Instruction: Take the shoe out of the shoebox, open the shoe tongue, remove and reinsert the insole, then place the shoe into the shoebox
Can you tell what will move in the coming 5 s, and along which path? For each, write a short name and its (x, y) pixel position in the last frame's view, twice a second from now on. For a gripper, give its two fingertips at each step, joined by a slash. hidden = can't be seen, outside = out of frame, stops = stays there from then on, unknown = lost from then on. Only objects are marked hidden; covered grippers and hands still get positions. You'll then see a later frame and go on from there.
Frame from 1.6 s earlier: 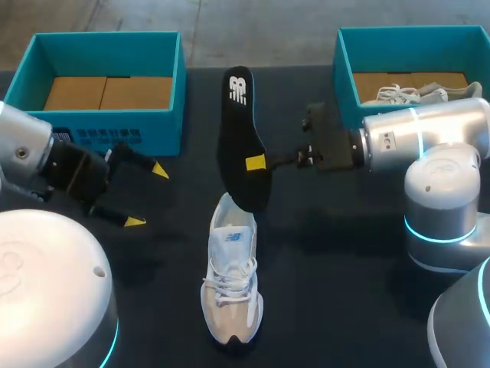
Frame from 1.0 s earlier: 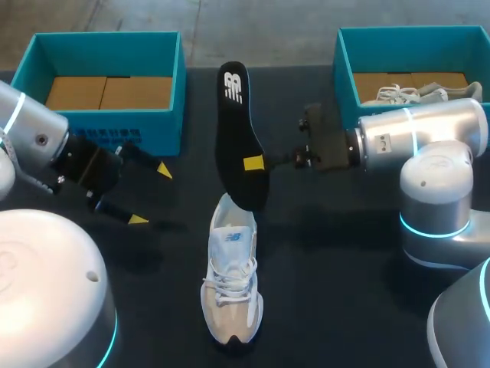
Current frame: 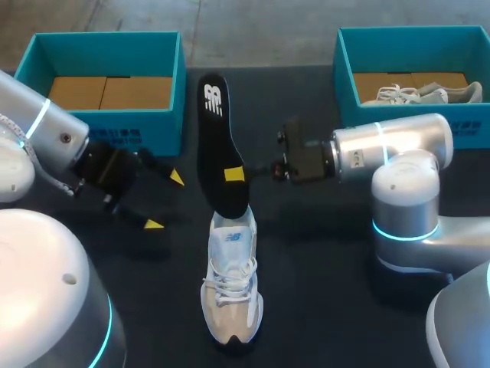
black insole: (221, 150) (223, 153) (224, 155) (225, 157) (226, 159) (224, 161) (223, 164) (225, 167) (228, 171) (229, 174) (231, 177)
robot's left gripper: (180, 187)/(162, 224) (182, 186)/(165, 222) (191, 191)/(173, 226) (195, 190)/(178, 224) stops
robot's right gripper: (225, 176)/(225, 176) (225, 179)/(225, 178) (228, 183)/(228, 182) (229, 186)/(229, 185) (229, 187)/(229, 187) (226, 189)/(226, 189) (224, 191)/(225, 191) (226, 194)/(227, 193) (230, 197)/(230, 197) (231, 199)/(231, 199) (233, 201)/(233, 201)

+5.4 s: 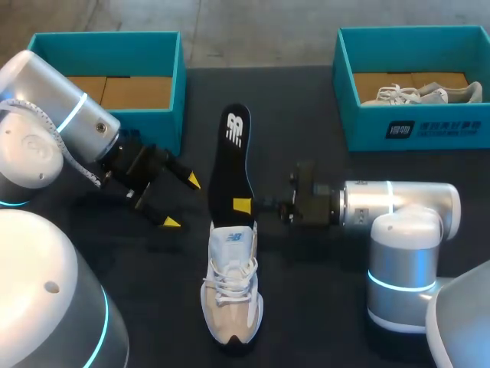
black insole: (232, 179) (233, 181) (233, 185) (233, 190) (234, 195) (235, 199) (233, 202) (232, 202) (231, 202) stops
robot's right gripper: (234, 205)/(234, 204) (233, 206)/(234, 206) (234, 210)/(234, 210) (234, 215)/(235, 215) (236, 220)/(236, 220) (236, 224)/(236, 224) (234, 228)/(234, 228) (233, 230)/(233, 229) (232, 229)/(232, 227) (231, 226)/(232, 224) (230, 225)/(232, 222)

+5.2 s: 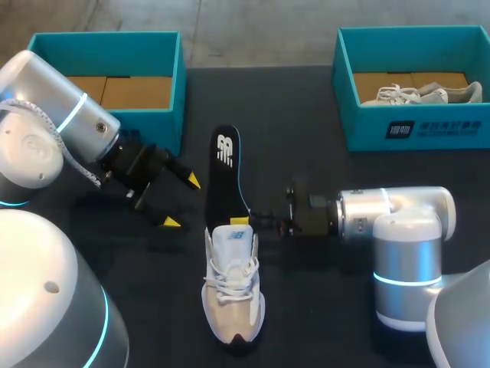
black insole: (228, 200) (229, 200) (228, 200) (228, 200) (228, 202) (229, 207) (229, 216) (229, 223) (228, 228) stops
robot's right gripper: (230, 224)/(232, 220) (230, 218)/(231, 214) (225, 214)/(226, 209) (221, 208)/(222, 204) (219, 206)/(220, 205) (221, 211)/(221, 211) (221, 222)/(222, 221) (222, 229)/(222, 229) (222, 235)/(222, 234) (221, 233)/(222, 231) (219, 224)/(220, 221)

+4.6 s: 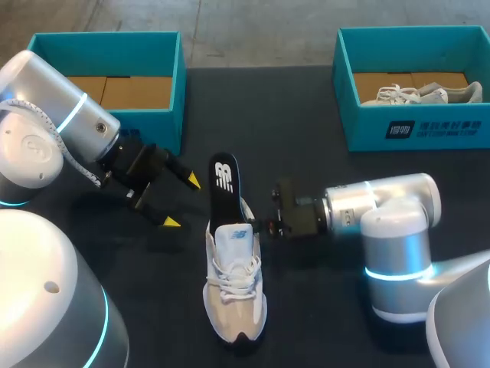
black insole: (230, 227) (230, 227) (229, 226) (229, 230) (230, 238) (230, 245) (230, 246) (230, 247) (230, 248) (231, 256) (231, 263)
robot's right gripper: (221, 233)/(222, 230) (218, 221)/(219, 218) (215, 212)/(216, 209) (215, 214)/(215, 214) (217, 223)/(217, 223) (218, 231)/(218, 231) (216, 234)/(217, 233) (216, 225)/(217, 222) (217, 215)/(217, 214) (218, 225)/(219, 225) (217, 234)/(218, 234)

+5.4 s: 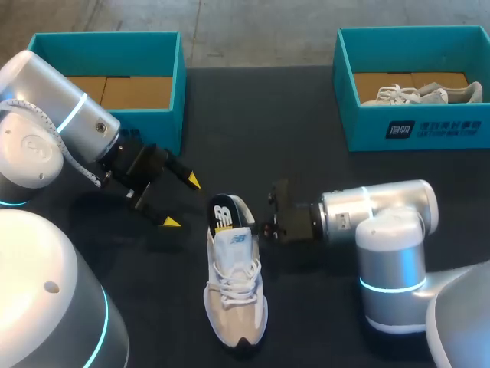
black insole: (231, 264) (233, 261) (234, 263) (234, 268) (234, 272) stops
robot's right gripper: (216, 235)/(218, 233) (215, 225)/(217, 223) (219, 218)/(219, 218) (220, 228)/(220, 228) (219, 234)/(220, 234) (218, 229)/(220, 226) (220, 220)/(221, 220) (220, 228)/(221, 227) (221, 231)/(222, 230) (218, 225)/(222, 221) (217, 219)/(221, 213)

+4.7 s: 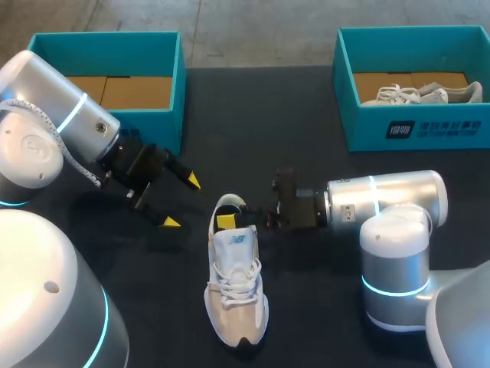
robot's right gripper: (217, 223)/(221, 217) (219, 216)/(224, 210) (223, 210)/(228, 205) (230, 204)/(235, 198) (242, 211)/(251, 206) (245, 212)/(260, 207) (247, 207)/(264, 203) (253, 205)/(258, 204) (254, 205)/(254, 205) (252, 207)/(252, 207) (244, 206)/(244, 206)

